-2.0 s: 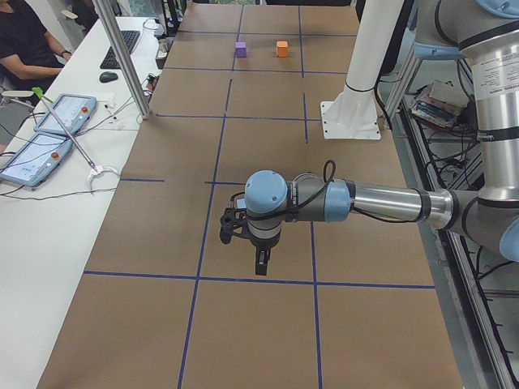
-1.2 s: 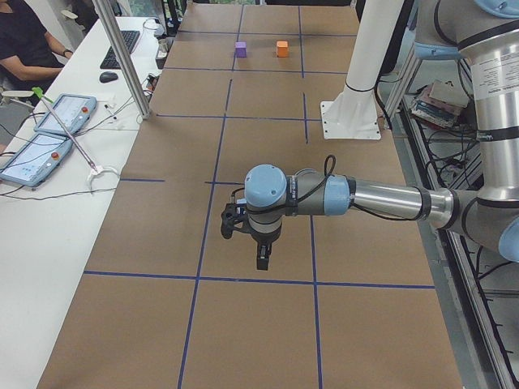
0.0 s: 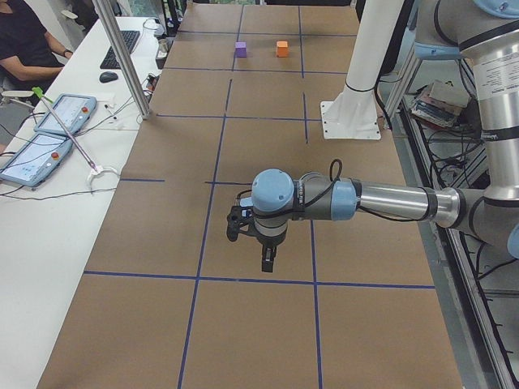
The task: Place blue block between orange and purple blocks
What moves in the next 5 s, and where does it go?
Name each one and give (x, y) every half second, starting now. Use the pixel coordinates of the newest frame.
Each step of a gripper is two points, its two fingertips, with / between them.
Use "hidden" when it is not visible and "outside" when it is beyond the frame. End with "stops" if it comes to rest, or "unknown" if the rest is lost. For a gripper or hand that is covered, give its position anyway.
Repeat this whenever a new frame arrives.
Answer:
light blue block: (247, 209) (247, 209) (247, 209) (247, 209) (247, 209) (245, 181) (243, 153) (241, 126) (248, 118) (252, 113) (252, 113)
robot's left gripper: (268, 266)/(272, 237) (264, 255)/(264, 228) (255, 218)/(251, 196) (245, 213)/(242, 193) (245, 216)/(241, 197) (248, 219)/(245, 201) (241, 190)/(240, 180) (244, 132)/(244, 123) (254, 117)/(255, 110) (254, 119)/(255, 112) (251, 118)/(254, 106)

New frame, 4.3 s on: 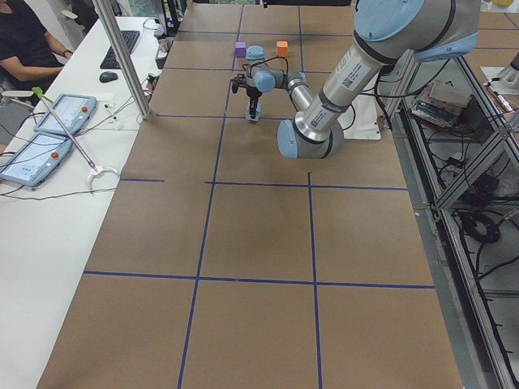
robot's left gripper: (254, 118)/(255, 111) (253, 120)/(255, 111) (242, 105)/(245, 92) (243, 106)/(245, 90) (248, 130)/(253, 113) (253, 143)/(257, 124) stops
robot's right gripper: (266, 8)/(265, 1) (266, 9)/(264, 3) (260, 13)/(258, 8) (251, 27)/(250, 22) (249, 63)/(251, 55) (247, 97)/(250, 88) (246, 109)/(248, 99) (250, 116)/(251, 105) (249, 115)/(249, 108) (250, 84)/(251, 78) (254, 52)/(255, 47)

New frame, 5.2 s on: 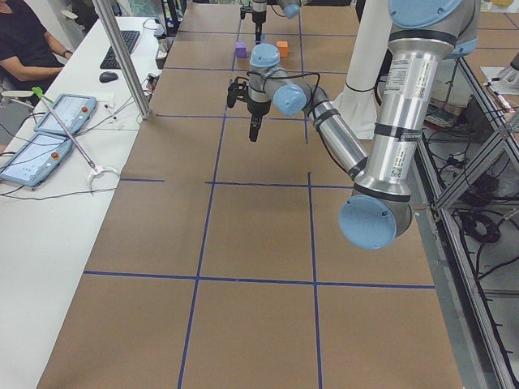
robot's left gripper: (253, 141)/(258, 122) (253, 141)/(258, 122) (253, 140)/(257, 122) (254, 140)/(258, 122) (254, 140)/(258, 121) (254, 139)/(258, 121) (254, 138)/(258, 120) (253, 139)/(256, 121) (248, 155)/(256, 138) (239, 210)/(253, 191) (238, 268)/(252, 242)
robot's right gripper: (259, 46)/(259, 42) (263, 46)/(263, 41) (260, 50)/(260, 45) (259, 51)/(259, 46) (259, 52)/(259, 47) (259, 53)/(259, 47) (258, 52)/(259, 43) (259, 40)/(259, 32) (263, 16)/(263, 10) (273, 4)/outside (273, 2)/outside

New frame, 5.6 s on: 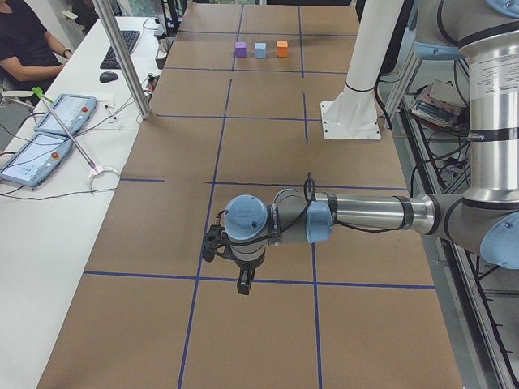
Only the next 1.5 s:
robot's left gripper: (248, 286)/(255, 256) (249, 281)/(252, 251) (251, 274)/(255, 245) (251, 271)/(256, 242)

